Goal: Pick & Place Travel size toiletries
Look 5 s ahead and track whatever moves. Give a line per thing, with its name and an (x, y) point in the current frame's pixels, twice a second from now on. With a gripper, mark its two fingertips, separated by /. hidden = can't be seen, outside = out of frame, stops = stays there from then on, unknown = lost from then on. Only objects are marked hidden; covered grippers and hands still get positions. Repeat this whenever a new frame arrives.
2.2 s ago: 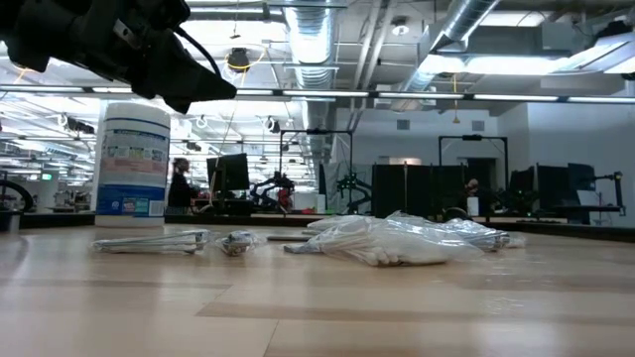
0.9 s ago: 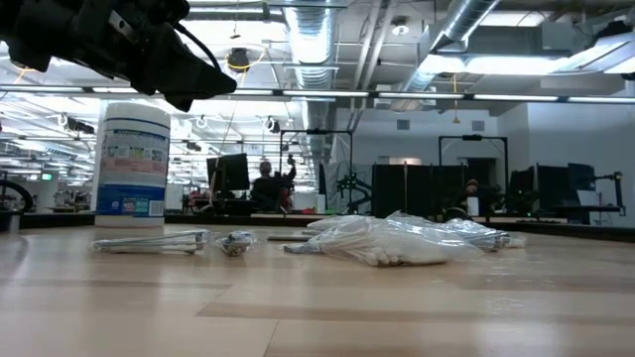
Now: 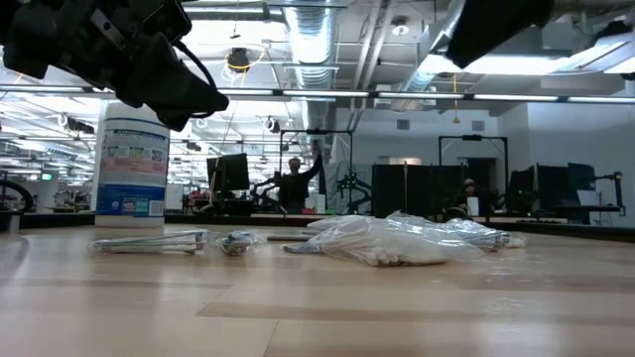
robot's right gripper: (447, 64)/(452, 69) (375, 127)/(383, 129) (352, 172)/(361, 176) (382, 191)/(386, 195) (403, 184)/(408, 193) (401, 185)/(405, 193) (394, 203)/(400, 209) (404, 228)/(409, 235) (402, 224)/(407, 232) (392, 222)/(397, 230) (400, 229)/(405, 235)

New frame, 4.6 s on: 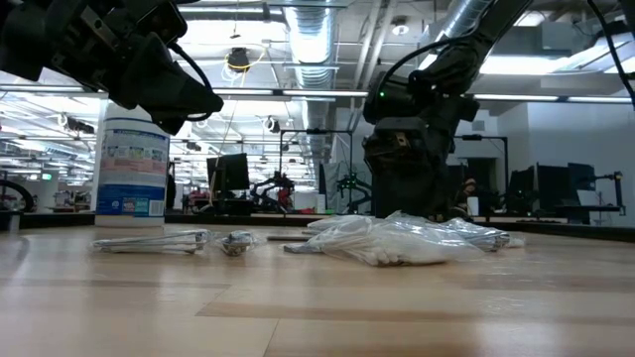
bag of cotton swabs: (392, 241) (392, 241) (389, 242) (387, 244) (387, 244) (386, 244) (384, 244) (383, 244) (383, 244) (398, 243) (411, 240)
small wrapped nail clipper: (482, 239) (482, 239) (483, 240) (483, 240) (483, 240) (501, 242) (518, 245) (536, 247) stops
clear bag of white floss picks: (349, 227) (349, 227) (349, 227) (349, 227) (349, 227) (349, 227) (349, 227) (349, 227) (349, 227) (363, 227) (372, 227)
robot's left gripper: (220, 104)/(219, 103) (220, 104)/(220, 104) (220, 104)/(220, 104) (220, 104)/(219, 104) (221, 95)/(221, 95) (232, 103)/(232, 102) (274, 125)/(274, 124) (329, 159)/(329, 158) (349, 199)/(349, 198) (357, 274)/(357, 274) (351, 283)/(351, 283)
robot's right gripper: (394, 224)/(399, 231) (402, 231)/(407, 237) (405, 229)/(408, 236) (400, 231)/(400, 231) (399, 214)/(399, 214) (455, 222)/(455, 222) (418, 199)/(418, 199) (427, 210)/(427, 210) (424, 227)/(424, 227) (425, 227)/(425, 227) (445, 240)/(445, 240)

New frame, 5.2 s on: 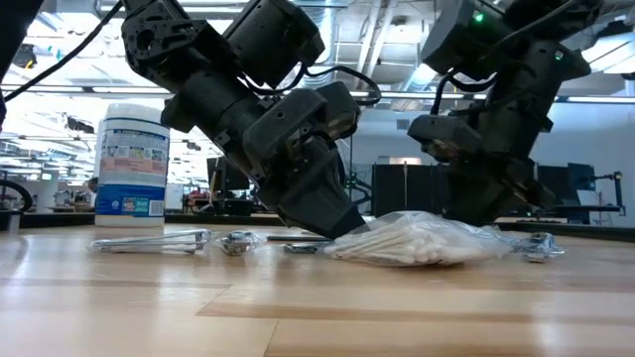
bag of cotton swabs: (412, 239) (412, 239) (412, 237) (413, 236) (415, 236) (415, 236) (413, 235) (384, 238) (346, 244) stops
blue dental floss case: (466, 244) (478, 245) stops
wrapped metal tweezers: (310, 248) (310, 248) (310, 248) (310, 248) (307, 248) (304, 248) (299, 248) (295, 248) stops
clear bag of white floss picks: (372, 227) (372, 227) (372, 227) (372, 227) (372, 227) (372, 227) hidden hidden (422, 231) stops
robot's left gripper: (349, 284)/(349, 284) (348, 285)/(348, 285) (348, 285)/(348, 285) (348, 285)/(348, 285) (350, 282)/(350, 282) (350, 282)/(350, 282) (350, 283)/(350, 283) (342, 265)/(342, 265) (269, 141)/(267, 135) (307, 181)/(307, 181) (306, 285)/(306, 285)
robot's right gripper: (458, 249)/(460, 250) (450, 217)/(476, 232) (417, 219)/(449, 245) (406, 220)/(439, 248) (371, 221)/(403, 253) (365, 217)/(390, 243) (366, 242)/(366, 242) (366, 231)/(366, 231) (360, 222)/(360, 222) (355, 219)/(355, 219) (385, 247)/(385, 247)

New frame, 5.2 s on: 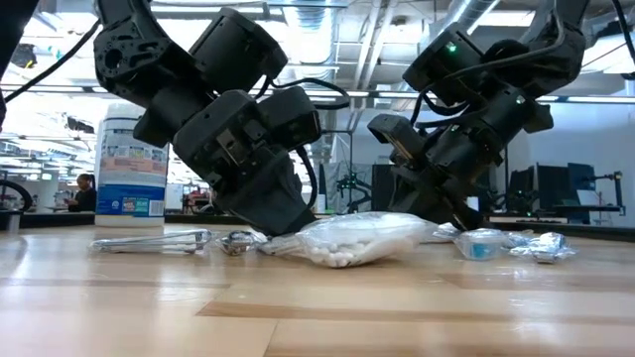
bag of cotton swabs: (348, 240) (348, 240) (348, 240) (344, 240) (344, 241) (333, 240) (316, 238) (302, 241) stops
large wrapped nail clipper: (151, 242) (151, 242) (151, 242) (151, 242) (151, 242) (150, 242) (148, 242) (83, 240) stops
wrapped chrome nail clipper: (237, 243) (237, 243) (237, 243) (237, 243) (237, 243) (230, 243) (218, 242) (188, 241) stops
robot's left gripper: (305, 285)/(305, 285) (304, 286)/(304, 286) (305, 285)/(305, 285) (307, 283)/(307, 283) (302, 287)/(302, 287) (301, 288)/(301, 288) (282, 253)/(282, 253) (239, 141)/(235, 137) (237, 131)/(231, 120) (269, 210)/(268, 205) (278, 223)/(290, 197)
robot's right gripper: (380, 244)/(380, 245) (350, 215)/(376, 242) (340, 200)/(369, 234) (297, 222)/(330, 254) (300, 219)/(316, 236) (312, 233)/(312, 233) (314, 233)/(314, 233) (316, 160)/(316, 160) (338, 172)/(339, 173) (327, 238)/(335, 242) (329, 252)/(333, 253)

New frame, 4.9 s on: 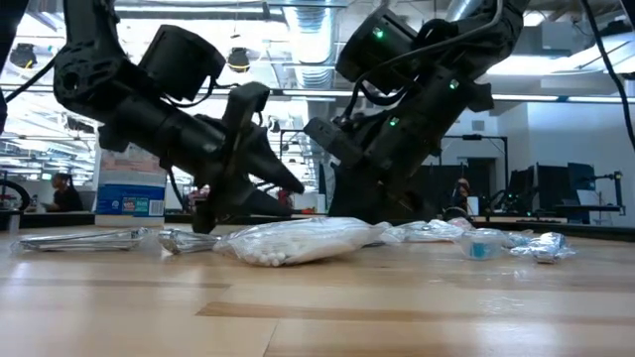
flat gray packet: hidden hidden hidden (306, 216) (260, 89) (146, 65) (28, 89) hidden hidden hidden hidden
robot's left gripper: (285, 221)/(295, 200) (235, 238)/(252, 220) (292, 260)/(311, 245) (296, 236)/(297, 236) (254, 95)/(254, 94) (91, 83)/(91, 82) outside outside outside outside (83, 33)/(74, 17)
robot's right gripper: (330, 250)/(335, 252) (330, 255)/(332, 255) (324, 250)/(325, 251) (318, 241)/(320, 242) (307, 215)/(317, 218) (272, 116)/(282, 132) (260, 86)/(268, 103) (260, 110)/(269, 124) (260, 112)/(269, 125) (267, 126)/(275, 137) (288, 154)/(295, 161)

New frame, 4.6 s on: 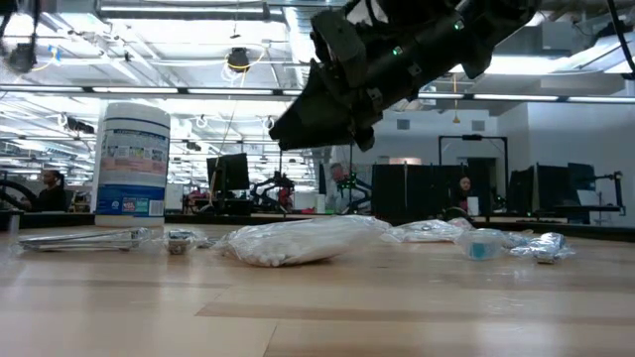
robot's left gripper: outside (119, 38)/(114, 25) (248, 137)/(249, 137) (299, 175)/(299, 175) (298, 177)/(298, 177) (300, 175)/(300, 175) (298, 176)/(298, 176) (291, 185)/(294, 181) (286, 202)/(295, 185) (304, 232)/(312, 211) (306, 219)/(306, 196)
robot's right gripper: (273, 138)/(281, 148) (304, 162)/(312, 168) (334, 193)/(342, 200) (348, 211)/(356, 215) (340, 202)/(341, 203) (336, 230)/(336, 231) (338, 248)/(338, 248) (348, 256)/(348, 256) (362, 258)/(362, 258) stops

